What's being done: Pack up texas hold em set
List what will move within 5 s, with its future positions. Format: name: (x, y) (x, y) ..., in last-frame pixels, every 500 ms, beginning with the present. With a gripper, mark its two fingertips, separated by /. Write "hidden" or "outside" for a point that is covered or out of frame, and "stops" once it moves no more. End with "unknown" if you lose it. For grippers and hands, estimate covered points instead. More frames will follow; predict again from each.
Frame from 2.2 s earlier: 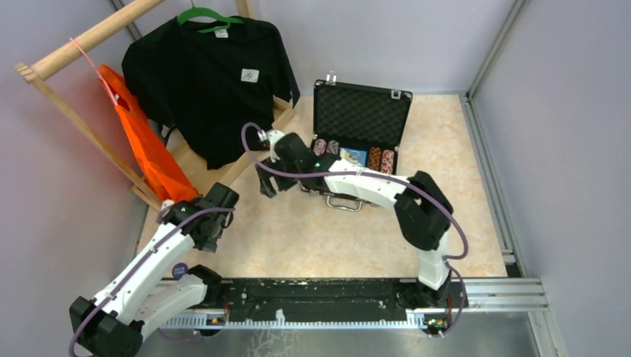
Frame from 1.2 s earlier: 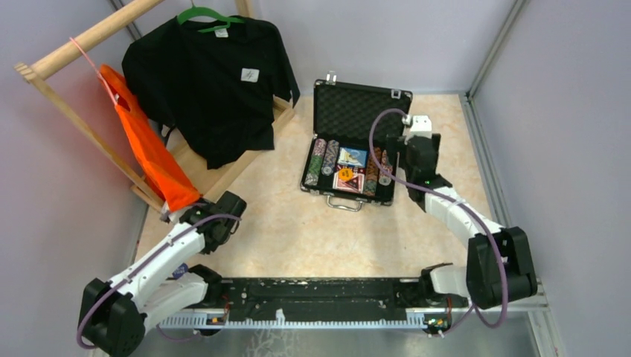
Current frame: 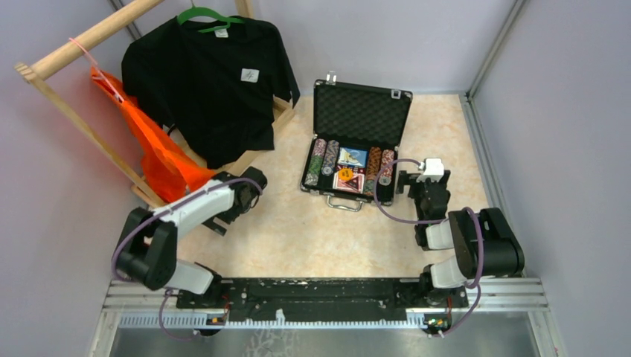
orange tank top: (154, 144) (154, 144) (142, 143) (137, 142) (134, 146) (131, 155) (129, 158) stops
pink hanger: (107, 81) (109, 81) (102, 81) (100, 81) (98, 81) (95, 81) stops
robot's left gripper: (213, 228)/(226, 203) (219, 221)/(227, 198) (202, 266)/(206, 241) (198, 269)/(196, 248) (187, 276)/(180, 258) (192, 276)/(177, 266) (198, 274)/(180, 269) (207, 273)/(191, 271) (199, 263)/(183, 259) (183, 266)/(163, 260) (184, 282)/(167, 275)

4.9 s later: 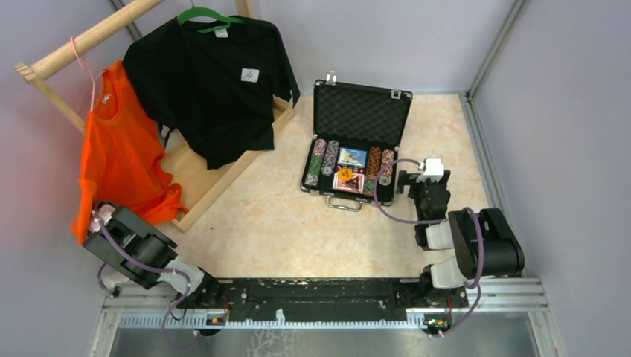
orange tank top: (125, 158) (125, 158) (136, 158) stops
robot's left gripper: (184, 281)/(167, 274) (180, 288)/(164, 281) (180, 296)/(164, 291) (178, 295)/(161, 287) (178, 295)/(162, 285) (175, 296)/(162, 285) (169, 272)/(155, 255) (166, 267)/(152, 251) (181, 287)/(169, 276) (172, 294)/(158, 284) (173, 296)/(159, 286)

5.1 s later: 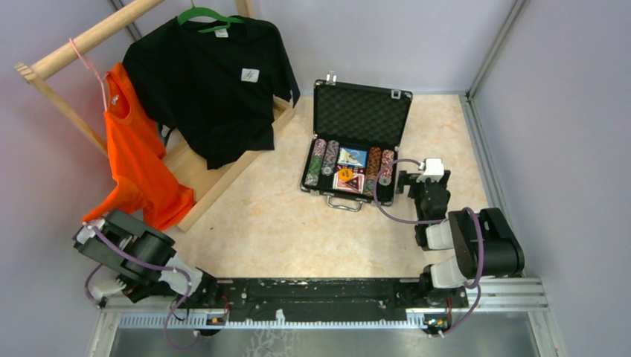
robot's left gripper: (174, 295)/(159, 286) (178, 290)/(163, 280) (178, 290)/(163, 279) (175, 278)/(161, 266) (175, 274)/(161, 262) (184, 287)/(171, 277) (179, 294)/(165, 284) (181, 289)/(167, 279) (183, 287)/(171, 277) (187, 281)/(177, 271) (204, 270)/(200, 259)

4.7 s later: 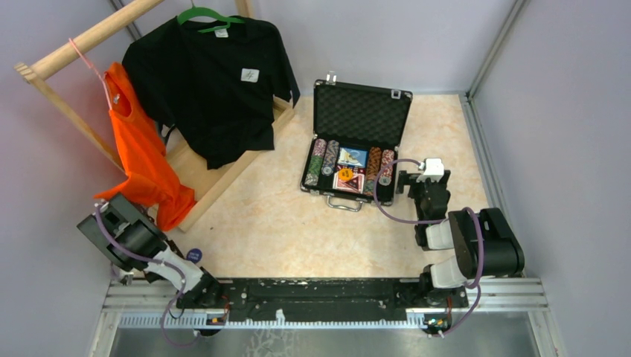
blue round poker button: (194, 255) hidden (201, 230) (201, 230) hidden hidden hidden (204, 226) (218, 204) hidden hidden
orange tank top: (144, 155) (149, 147) (153, 141) (158, 141) (164, 136) (166, 135) (162, 138) (162, 138) (164, 136) stops
robot's left gripper: (194, 276)/(186, 265) (211, 263)/(210, 252) (199, 247)/(192, 232) (182, 233)/(180, 209) (181, 224)/(195, 200) (183, 257)/(196, 235) (186, 262)/(192, 240) (191, 264)/(196, 243) (203, 229)/(214, 207) (212, 215)/(225, 192) (220, 211)/(236, 187)

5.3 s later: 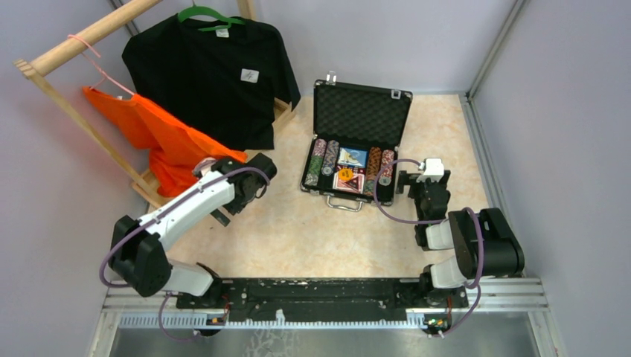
robot's left gripper: (220, 217)/(239, 195) (222, 214)/(243, 193) (225, 205)/(248, 187) (232, 199)/(261, 193) (231, 204)/(260, 201) (224, 215)/(251, 203) (214, 224)/(233, 205) (220, 205)/(239, 189) (215, 205)/(232, 190) (215, 203)/(230, 189) (218, 201)/(228, 192)
robot's right gripper: (402, 172)/(431, 172) (402, 172)/(431, 172) (402, 172)/(431, 172) (402, 172)/(431, 172) (408, 162)/(437, 167) (367, 168)/(391, 172) (356, 175)/(377, 178) (352, 177)/(372, 179) (351, 179)/(369, 181) stops

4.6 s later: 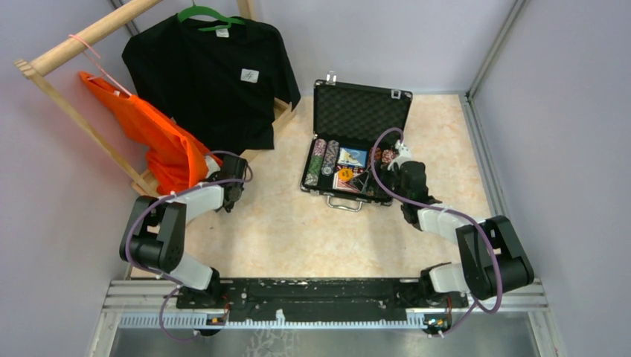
robot's left gripper: (215, 202)/(229, 190) (218, 201)/(228, 192) (229, 200)/(240, 192) (269, 202)/(282, 197) (287, 217)/(302, 214) (291, 206)/(306, 202) (306, 188)/(321, 186) (324, 178)/(340, 177) (334, 176)/(356, 177) (323, 171)/(350, 171) (277, 146)/(305, 138)
robot's right gripper: (351, 180)/(368, 181) (351, 180)/(367, 182) (351, 178)/(368, 179) (355, 173)/(372, 175) (358, 171)/(375, 172) (359, 171)/(376, 172) (369, 166)/(387, 169) (375, 169)/(394, 171) (385, 166)/(406, 169) (384, 165)/(401, 168) (396, 117)/(403, 118)

